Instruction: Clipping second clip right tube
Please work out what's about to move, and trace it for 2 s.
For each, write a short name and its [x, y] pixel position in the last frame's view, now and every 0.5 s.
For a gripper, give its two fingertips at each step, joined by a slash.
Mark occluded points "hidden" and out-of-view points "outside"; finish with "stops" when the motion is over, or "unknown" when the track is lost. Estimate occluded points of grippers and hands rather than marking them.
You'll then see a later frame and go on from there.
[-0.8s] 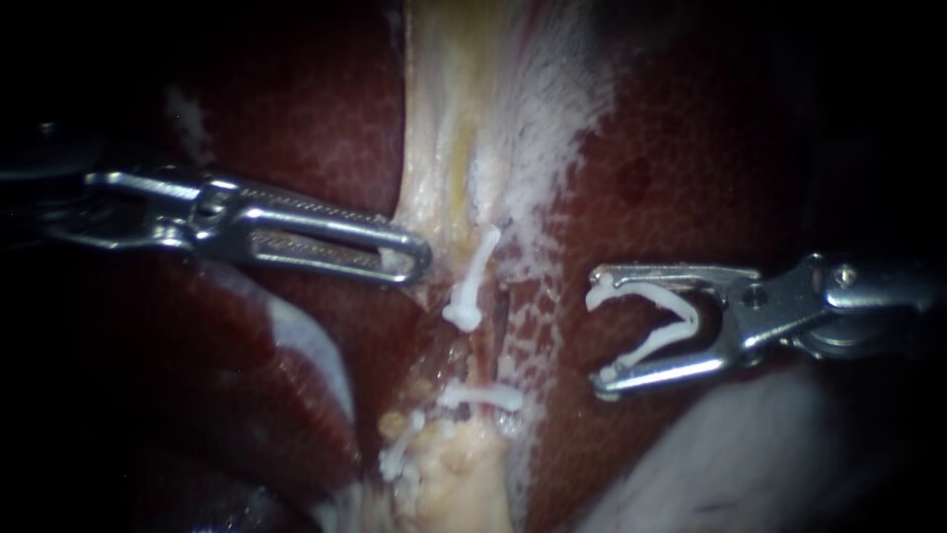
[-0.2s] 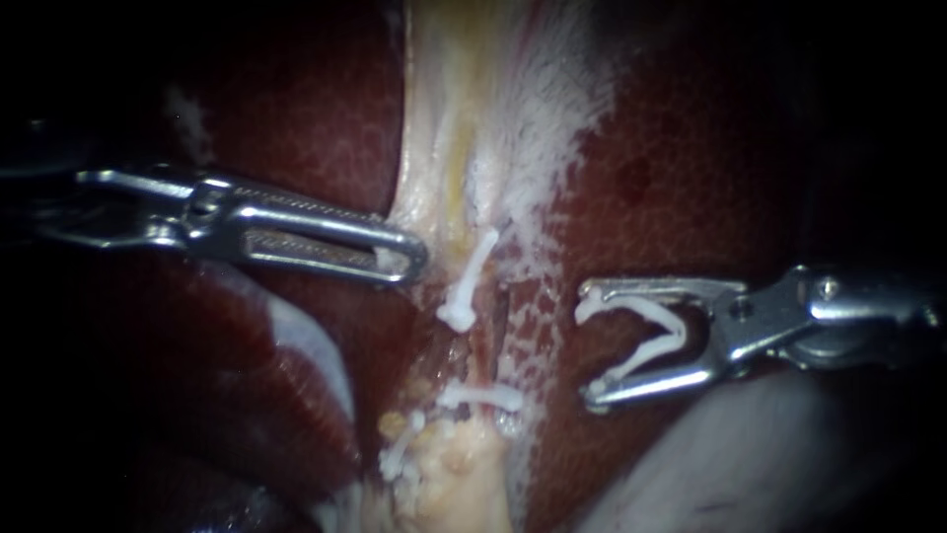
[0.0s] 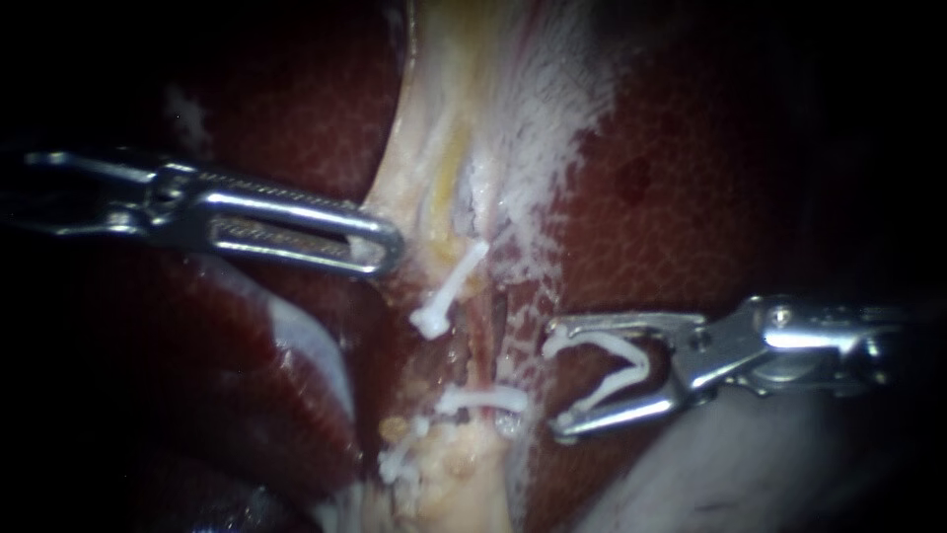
white surgical clip: [599, 375] [540, 394] [513, 407] [500, 412] [498, 413]
gallbladder neck tissue: [442, 158] [425, 184] stops
left gripper: [401, 253]/[392, 240] [379, 290]/[368, 274] [377, 286]/[366, 270] [375, 281]/[365, 265] [373, 276]/[364, 260]
right gripper: [549, 327]/[556, 434] [496, 352]/[499, 447] [481, 362]/[464, 460] [466, 375]/[448, 457] [451, 391]/[445, 444]

